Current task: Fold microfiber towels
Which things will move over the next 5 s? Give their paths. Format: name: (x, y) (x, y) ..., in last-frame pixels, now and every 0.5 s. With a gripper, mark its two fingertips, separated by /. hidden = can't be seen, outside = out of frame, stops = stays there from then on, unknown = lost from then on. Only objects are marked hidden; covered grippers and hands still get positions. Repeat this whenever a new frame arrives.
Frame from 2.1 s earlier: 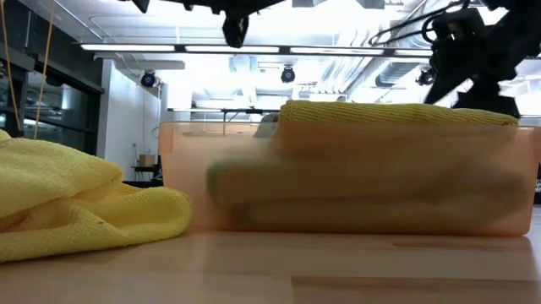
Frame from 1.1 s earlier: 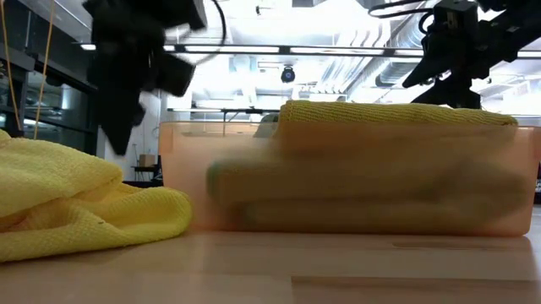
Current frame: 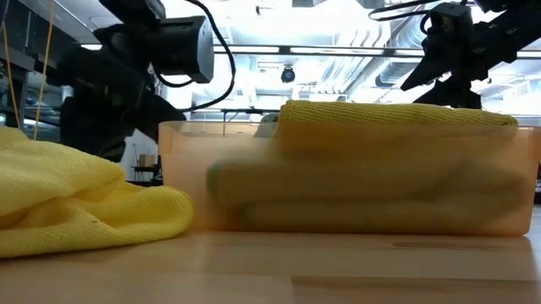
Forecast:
yellow microfiber towel: (74, 198) (148, 166) (233, 141) (239, 162) (234, 176) (232, 182) stops
robot's left gripper: (65, 195)/(65, 195) (170, 110)/(170, 110) (247, 34)/(247, 34) (243, 109)/(243, 109) (209, 136)/(209, 135) (157, 151)/(164, 148) (214, 157)/(224, 145) (229, 170)/(241, 163) (210, 186)/(220, 181) (206, 192)/(215, 188) (210, 183)/(211, 183)

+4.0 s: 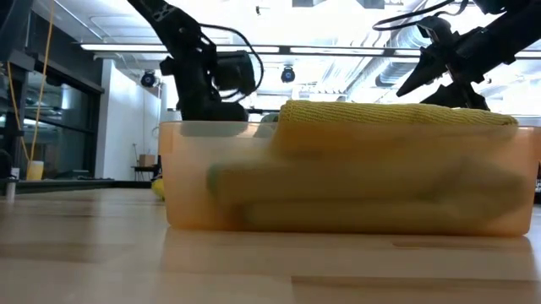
robot's left gripper: (210, 186)/(220, 181) (206, 192)/(215, 188) (210, 183)/(211, 183) (222, 155)/(222, 155) (242, 141)/(242, 141) (254, 135)/(254, 135) stops
robot's right gripper: (397, 96)/(408, 112) (397, 97)/(408, 112) (398, 98)/(408, 113) (398, 98)/(408, 113) (397, 98)/(408, 113) (397, 102)/(409, 115) (398, 128)/(411, 140) (385, 133)/(399, 145) (375, 166)/(393, 180) (343, 175)/(356, 192) (334, 178)/(348, 195)

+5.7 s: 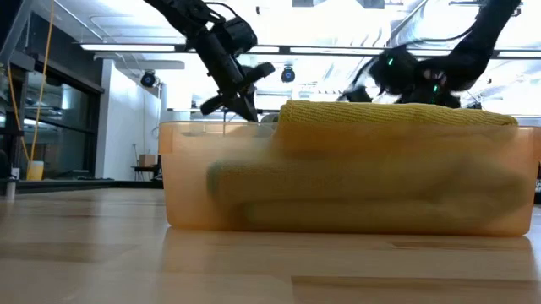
yellow microfiber towel: hidden (282, 128) (278, 114) (283, 129) (288, 154) (288, 169) hidden hidden hidden hidden hidden
robot's left gripper: (256, 125)/(256, 125) (237, 54)/(237, 54) (223, 36)/(223, 36) (218, 57)/(218, 57) (201, 124)/(201, 124) (178, 134)/(178, 134) (206, 130)/(206, 130) (210, 158)/(210, 158) (217, 161)/(217, 161) (215, 170)/(215, 170) (217, 167)/(217, 167)
robot's right gripper: (339, 164)/(339, 164) (340, 79)/(340, 79) (342, 58)/(342, 58) (353, 68)/(353, 68) (383, 110)/(383, 110) (372, 111)/(372, 111) (363, 141)/(363, 141) (350, 166)/(350, 166) (348, 163)/(348, 163) (342, 176)/(342, 176) (342, 179)/(342, 179)

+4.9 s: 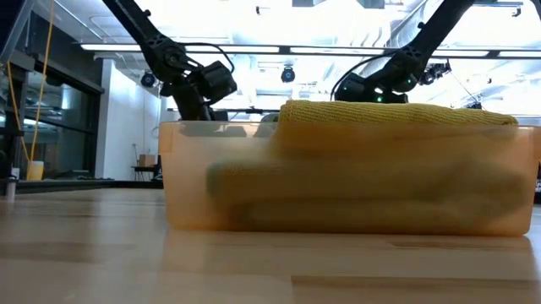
robot's left gripper: (216, 168)/(216, 168) (217, 167)/(217, 167) (217, 167)/(217, 167) (209, 166)/(215, 167) (214, 159)/(225, 159) (222, 158)/(233, 157) (224, 159)/(234, 157) (229, 169)/(232, 167) (216, 185)/(216, 185) (199, 196)/(199, 196) (195, 198)/(195, 198)
robot's right gripper: (341, 179)/(341, 179) (342, 178)/(342, 178) (341, 177)/(341, 177) (342, 177)/(342, 177) (340, 176)/(340, 176) (340, 175)/(345, 177) (342, 151)/(359, 160) (346, 151)/(363, 160) (345, 151)/(362, 160) (344, 149)/(361, 160) (333, 156)/(349, 169)

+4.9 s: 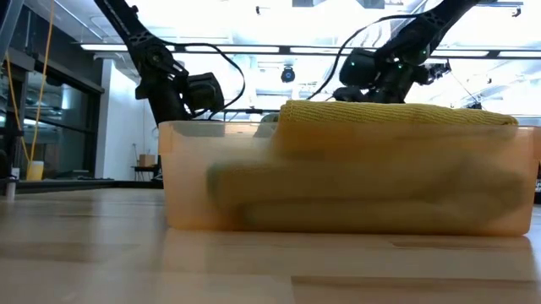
robot's left gripper: (195, 198)/(195, 198) (196, 198)/(196, 198) (193, 199)/(193, 199) (192, 200)/(192, 200) (195, 199)/(195, 199) (193, 199)/(193, 199) (194, 168)/(194, 168) (204, 172)/(198, 173) (193, 196)/(184, 198) (190, 198)/(184, 200) (187, 198)/(187, 199)
robot's right gripper: (343, 153)/(358, 168) (332, 172)/(333, 174) (354, 196)/(354, 196) (335, 179)/(335, 179) (347, 197)/(347, 197) (353, 200)/(353, 200) (350, 162)/(350, 162) (360, 157)/(360, 157) (360, 157)/(360, 158) (360, 152)/(360, 152) (358, 181)/(353, 183)

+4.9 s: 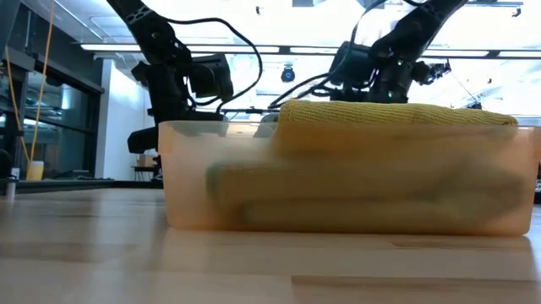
robot's left gripper: (187, 198)/(187, 199) (187, 199)/(187, 199) (187, 199)/(187, 199) (188, 199)/(187, 199) (186, 185)/(186, 185) (200, 168)/(200, 168) (218, 161)/(218, 161) (217, 172)/(217, 172) (216, 170)/(218, 170) (210, 154)/(219, 148) (194, 185)/(209, 176)
robot's right gripper: (356, 173)/(354, 175) (360, 191)/(349, 188) (367, 200)/(359, 197) (364, 207)/(359, 206) (365, 173)/(365, 173) (362, 164)/(362, 164) (354, 170)/(354, 170) (352, 176)/(352, 176) (347, 173)/(354, 176) (334, 148)/(346, 154) (337, 146)/(349, 152)

